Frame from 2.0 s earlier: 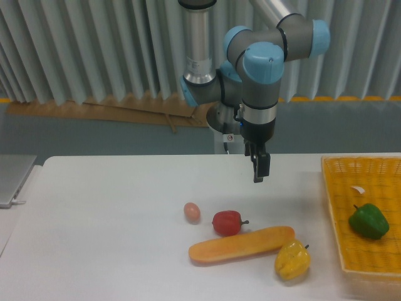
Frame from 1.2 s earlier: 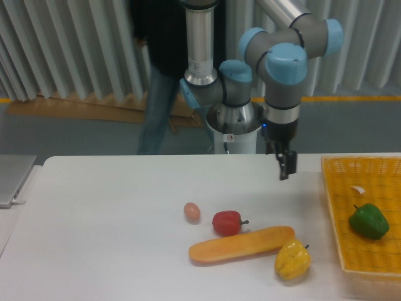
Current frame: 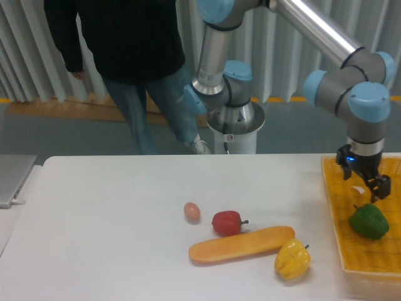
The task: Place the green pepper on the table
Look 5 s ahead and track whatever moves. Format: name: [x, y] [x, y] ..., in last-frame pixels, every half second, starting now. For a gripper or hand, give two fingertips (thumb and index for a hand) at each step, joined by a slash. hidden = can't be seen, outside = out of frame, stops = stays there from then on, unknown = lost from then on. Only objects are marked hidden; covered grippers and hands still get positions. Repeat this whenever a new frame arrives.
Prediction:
green bell pepper: [369, 221] [369, 221] [369, 221] [369, 221] [369, 221] [369, 221] [369, 221] [368, 220] [369, 219] [362, 213] [351, 203]
human hand: [84, 75]/[82, 80] [83, 75]/[82, 80] [117, 68]/[115, 73] [103, 61]/[99, 65] [147, 57]/[142, 61] outside outside outside outside outside outside
gripper: [376, 199]/[350, 178] [383, 210]/[365, 186] [345, 229]/[345, 203] [376, 209]/[373, 186] [368, 219]/[367, 195] [364, 226]/[363, 201] [365, 227]/[365, 202] [369, 229]/[368, 204] [367, 223]/[367, 212] [367, 221]/[365, 209] [349, 207]/[345, 195]

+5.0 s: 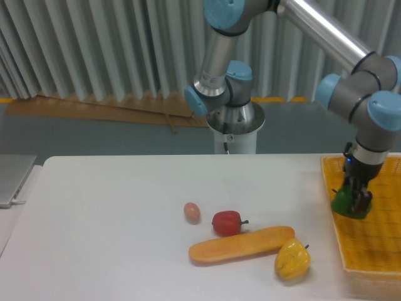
green bell pepper: [351, 203] [327, 190] [292, 188] [262, 196] [245, 215] [246, 231] [251, 246] [252, 251] [253, 254] stops
gripper: [349, 207]/[345, 195] [329, 195]/[324, 183] [288, 194]/[282, 182] [259, 200]/[252, 189] [243, 223]/[235, 212] [247, 239]/[239, 227] [254, 253]/[246, 241] [253, 255]/[245, 244] [256, 260]/[248, 249] [265, 266]/[248, 241] [265, 263]/[247, 237]

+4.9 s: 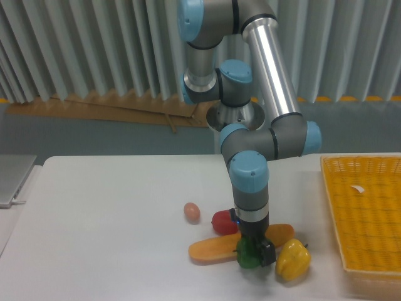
green bell pepper: [254, 253] [256, 259] [262, 268] stops
gripper: [265, 263]/[247, 238] [267, 257]/[246, 234] [259, 252]/[238, 228] [264, 229]/[242, 208] [263, 200]/[252, 174] [225, 170]/[219, 145] [218, 144]/[212, 121] [218, 141]/[212, 118] [216, 140]/[210, 117] [203, 143]/[199, 120] [209, 144]/[204, 122]

